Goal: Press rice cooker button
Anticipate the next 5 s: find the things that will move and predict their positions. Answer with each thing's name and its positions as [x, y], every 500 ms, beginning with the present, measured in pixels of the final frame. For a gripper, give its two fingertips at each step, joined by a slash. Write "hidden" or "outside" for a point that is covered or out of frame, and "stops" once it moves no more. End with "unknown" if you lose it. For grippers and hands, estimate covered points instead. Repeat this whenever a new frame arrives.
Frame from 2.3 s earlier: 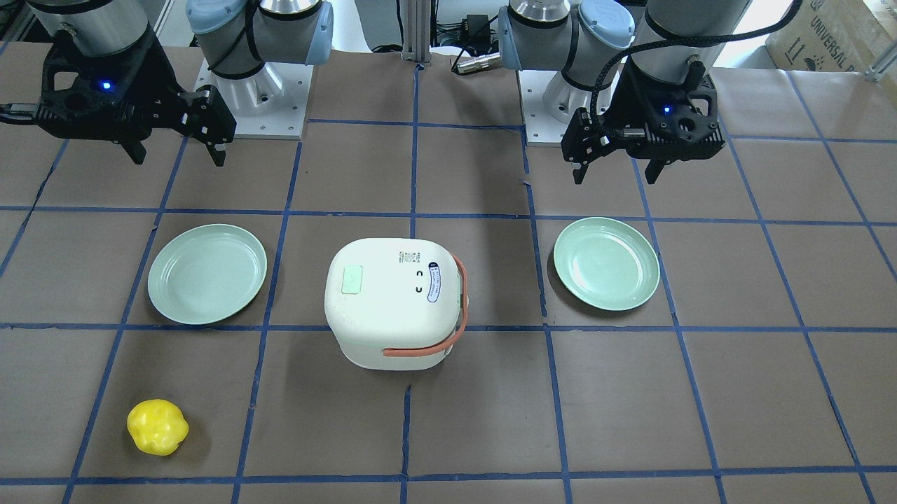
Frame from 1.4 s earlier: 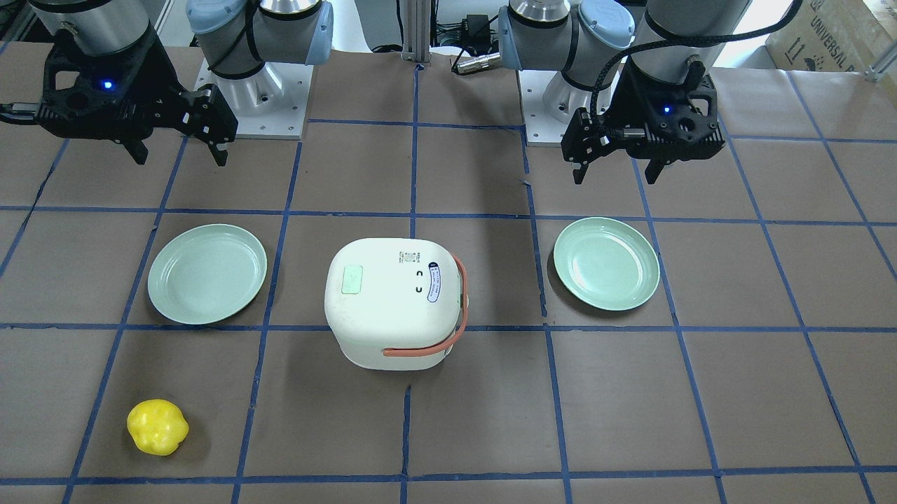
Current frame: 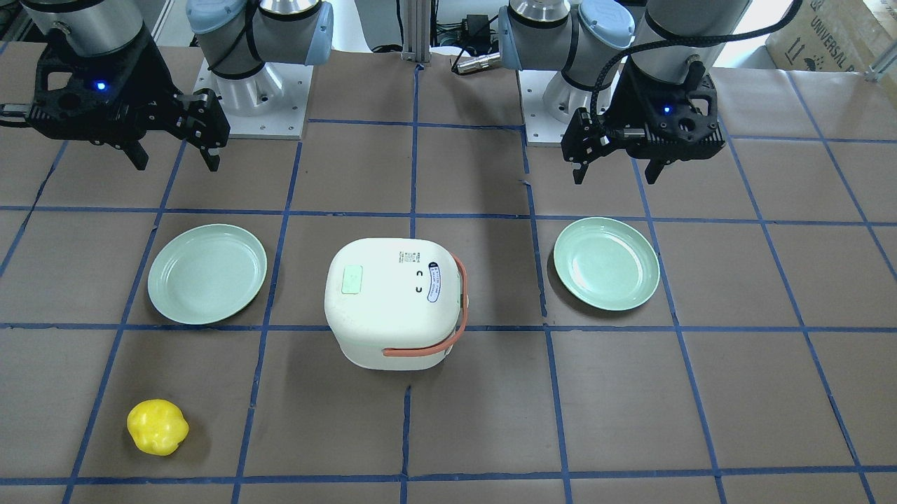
robot's right gripper: [244, 165]/[180, 162] [217, 176]/[196, 175] [211, 179]/[211, 179] [227, 190]/[226, 190] [269, 196]/[269, 196] [297, 207]/[297, 207] [323, 220]/[323, 220] [346, 238]/[346, 238] [349, 249]/[348, 249] stops

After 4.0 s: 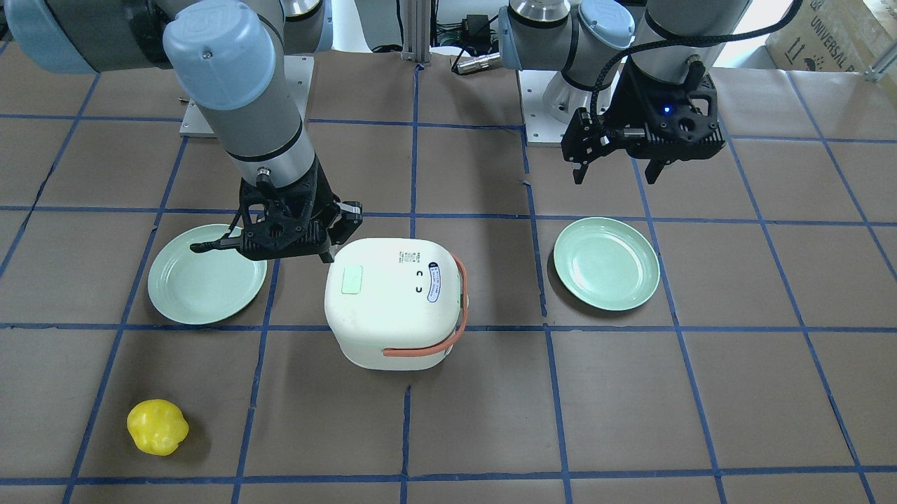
robot's right gripper: [348, 250]/[348, 250] [343, 254]/[343, 254] [350, 255]/[349, 255] [362, 258]/[362, 258] [368, 265]/[368, 265] [369, 268]/[369, 268] [369, 270]/[368, 270] [365, 251]/[365, 251] [354, 217]/[354, 217] [322, 202]/[299, 204] [266, 198]/[192, 201]

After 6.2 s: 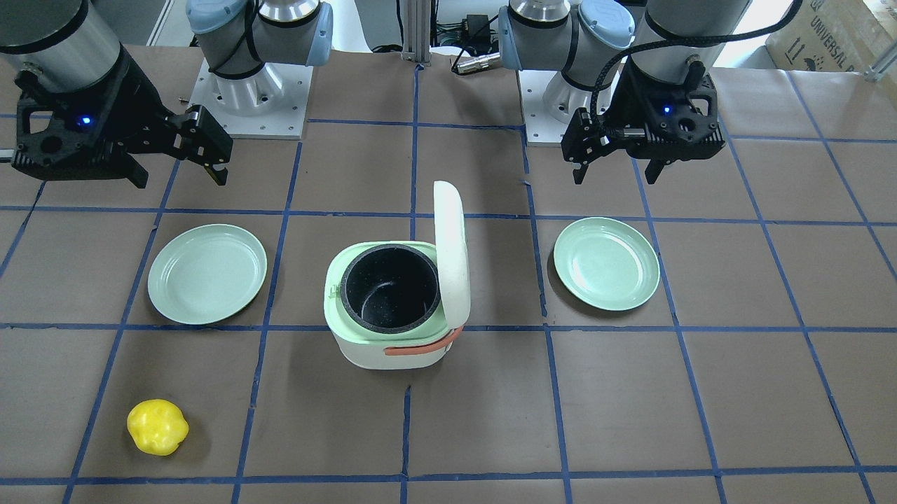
robot's right gripper: [250, 179]/[182, 180] [262, 182]/[196, 183] [249, 189]/[181, 187] [249, 191]/[181, 189] [250, 191]/[182, 189] [246, 195]/[177, 192] [247, 198]/[179, 194] [251, 192]/[185, 189] [254, 192]/[189, 189] [252, 190]/[186, 188] [244, 184]/[175, 182]

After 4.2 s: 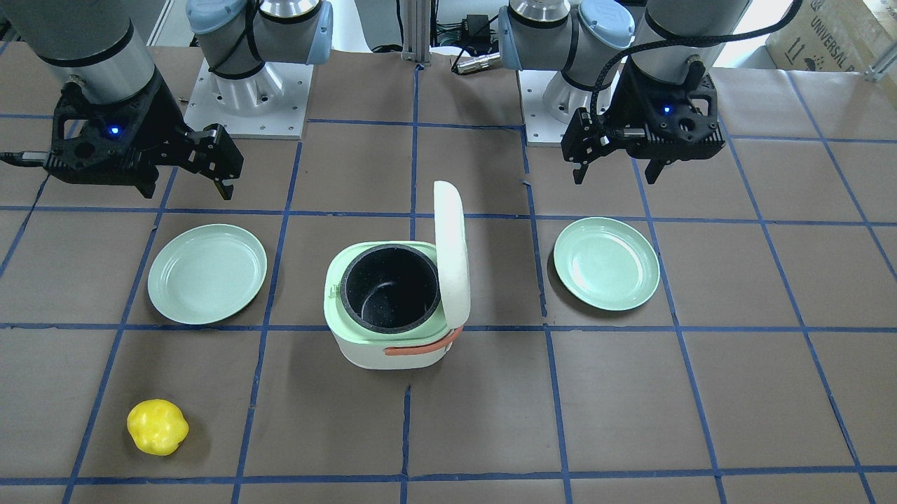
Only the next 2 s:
robot's right gripper: [254, 192]/[189, 189] [249, 188]/[181, 186] [243, 184]/[174, 181] stops

